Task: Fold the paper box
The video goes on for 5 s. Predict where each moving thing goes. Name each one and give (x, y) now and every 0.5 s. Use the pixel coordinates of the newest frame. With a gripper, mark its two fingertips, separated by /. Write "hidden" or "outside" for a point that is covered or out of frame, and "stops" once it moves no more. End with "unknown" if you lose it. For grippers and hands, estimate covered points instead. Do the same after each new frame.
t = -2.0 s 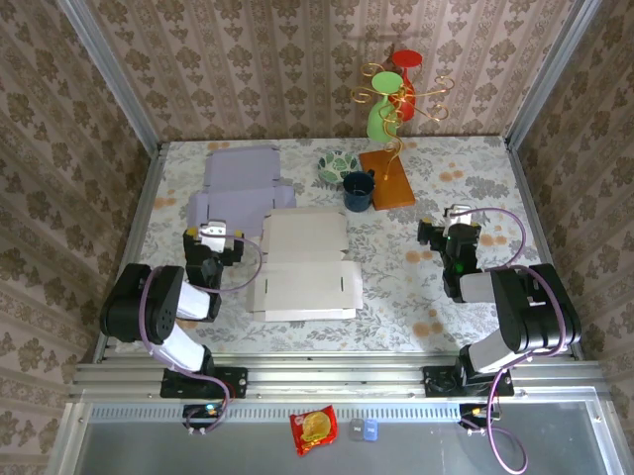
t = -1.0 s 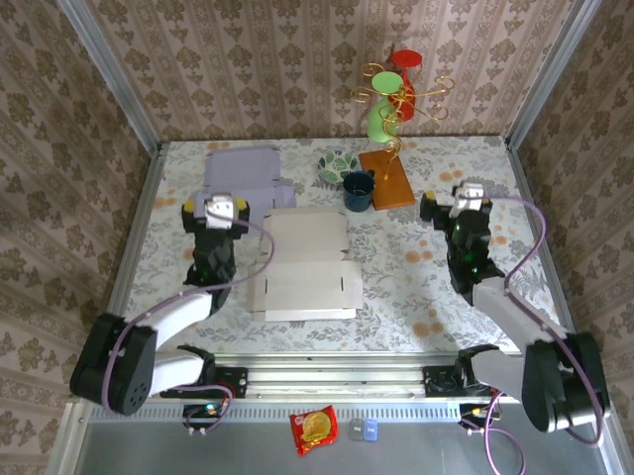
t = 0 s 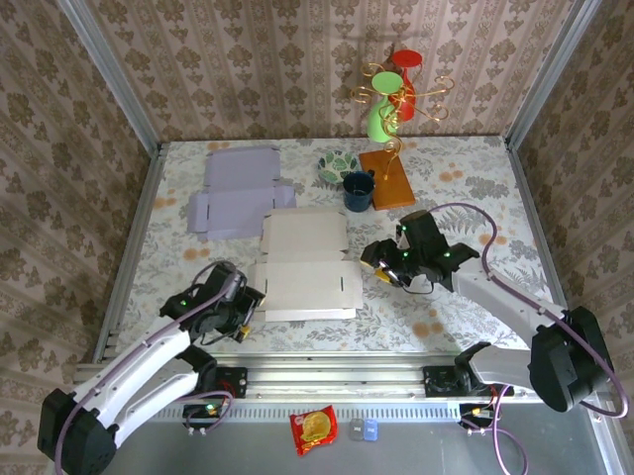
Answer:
white paper box: (306, 266) (306, 266) (306, 266) (304, 260) (303, 254) (302, 249) (303, 239) (305, 233) (306, 230) (308, 228) (307, 223)
robot's left gripper: (248, 325)/(260, 301) (262, 325)/(271, 299) (280, 323)/(288, 300) (280, 314)/(284, 297) (278, 303)/(280, 298) (277, 296)/(277, 296) (286, 274)/(286, 274) (291, 268)/(291, 268) (292, 267)/(292, 266) (296, 266)/(296, 265) (296, 266)/(297, 260)
robot's right gripper: (362, 260)/(375, 272) (356, 270)/(369, 284) (350, 266)/(361, 281) (344, 262)/(354, 278) (343, 265)/(354, 280) (345, 264)/(355, 279) (339, 263)/(345, 285) (323, 257)/(328, 279) (324, 253)/(325, 265) (322, 252)/(325, 265) (323, 248)/(323, 249)

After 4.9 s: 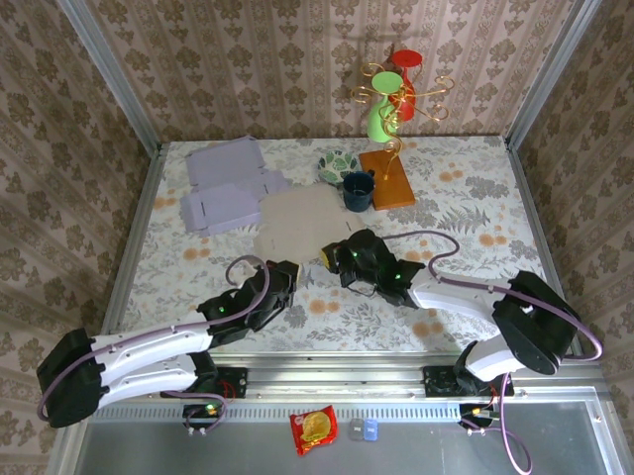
white paper box: (307, 226) (308, 213) (332, 208) (369, 225) (379, 230) (384, 224) (381, 225) (378, 227) (379, 235) (383, 246) (386, 258)
robot's left gripper: (297, 265)/(297, 265) (265, 238)/(276, 213) (244, 202)/(265, 198) (290, 210)/(315, 229) (325, 209)/(339, 225) (338, 219)/(339, 220) (340, 226)/(341, 227) (340, 227)/(340, 228) (330, 220)/(346, 231) (286, 216)/(305, 220) (287, 238)/(300, 238)
robot's right gripper: (323, 251)/(323, 252) (330, 200)/(330, 200) (356, 173)/(356, 174) (390, 187)/(390, 188) (400, 193)/(400, 194) (412, 171)/(412, 189) (395, 166)/(397, 185) (386, 172)/(386, 178) (386, 175)/(386, 176) (384, 194)/(385, 194) (377, 209)/(377, 210)

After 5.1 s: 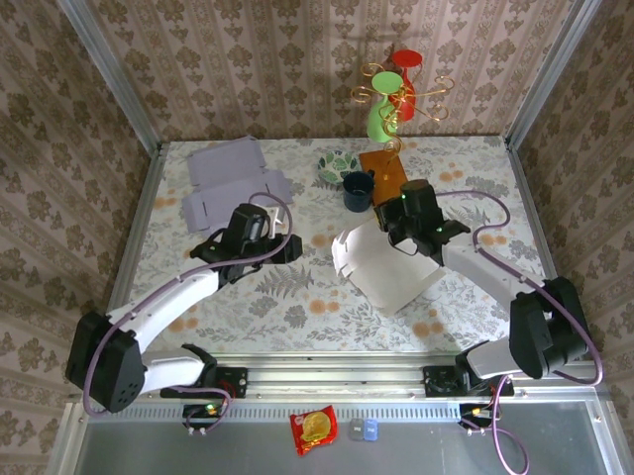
white paper box: (386, 260) (384, 254) (382, 251) (382, 251) (383, 252) (386, 254) (388, 255) (388, 254) (388, 253) (386, 251) (382, 248)
robot's left gripper: (287, 245)/(300, 245) (294, 251)/(307, 251) (290, 250)/(303, 251) (299, 256)/(311, 259) (322, 260)/(330, 265) (332, 260)/(340, 267) (337, 260)/(346, 268) (336, 257)/(345, 266) (339, 253)/(347, 262) (341, 250)/(348, 257) (339, 249)/(346, 255)

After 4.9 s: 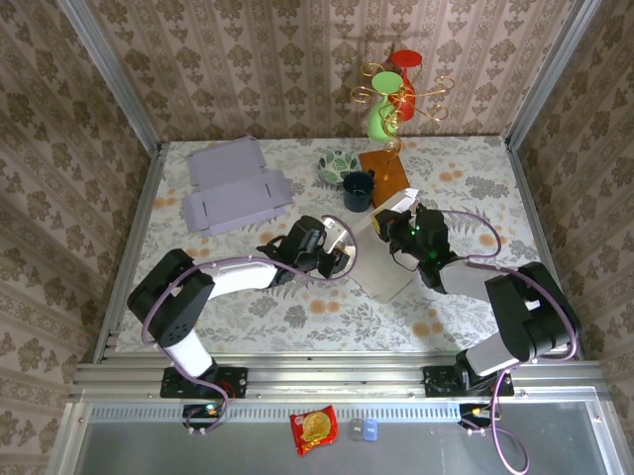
white paper box: (382, 248) (381, 246) (381, 247) (380, 248) (379, 249) (378, 249) (377, 250) (374, 251) (368, 252) (357, 233) (349, 224)
robot's left gripper: (340, 250)/(347, 256) (336, 246)/(345, 251) (334, 245)/(343, 249) (334, 242)/(343, 245) (336, 239)/(341, 241) (336, 236)/(339, 236) (336, 234)/(337, 234) (337, 234)/(337, 234) (323, 232)/(324, 232) (314, 224)/(315, 224) (313, 219)/(313, 219)
robot's right gripper: (372, 215)/(372, 215) (368, 213)/(368, 213) (366, 213)/(366, 213) (366, 212)/(366, 213) (367, 212)/(367, 212) (368, 211)/(367, 212) (368, 210)/(367, 211) (364, 211)/(364, 223) (395, 175)/(400, 198) (417, 177)/(430, 188) (403, 191)/(411, 193)

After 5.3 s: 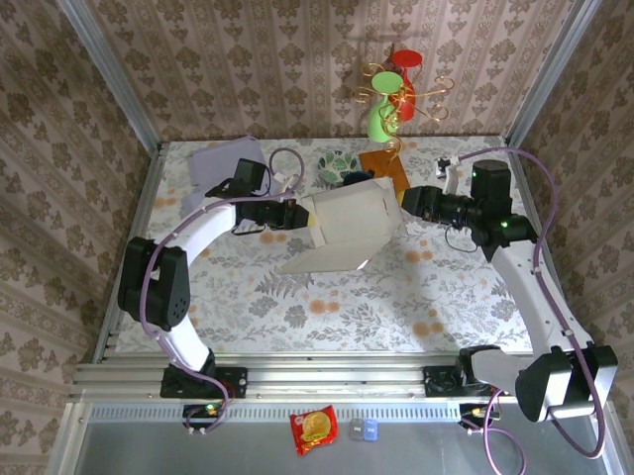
robot's right gripper: (398, 197)/(404, 199) (395, 198)/(402, 199) (397, 203)/(404, 205) (405, 191)/(412, 193) (395, 191)/(401, 194) (385, 190)/(392, 191) (379, 192)/(389, 191) (373, 192)/(385, 191) (379, 194)/(386, 193) (380, 195)/(385, 194) (376, 200)/(384, 198)

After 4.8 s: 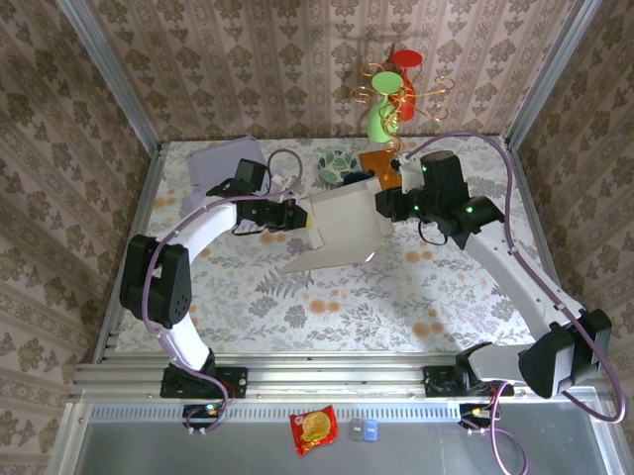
white paper box: (343, 227) (345, 234) (353, 235) (354, 237) (356, 240) (357, 242) (361, 237) (369, 241) (376, 240) stops
robot's left gripper: (311, 224)/(312, 224) (310, 226)/(310, 226) (316, 228)/(317, 228) (320, 228)/(321, 228) (318, 228)/(318, 228) (318, 227)/(318, 227) (320, 226)/(320, 226) (325, 230)/(325, 230) (332, 227)/(333, 227) stops
robot's right gripper: (375, 199)/(383, 197) (376, 209)/(385, 207) (394, 214)/(395, 214) (398, 218)/(401, 218) (390, 222)/(397, 223) (389, 227)/(398, 228) (391, 220)/(400, 221) (402, 225)/(405, 225) (413, 221)/(414, 221) (410, 220)/(412, 220) (408, 213)/(417, 214)

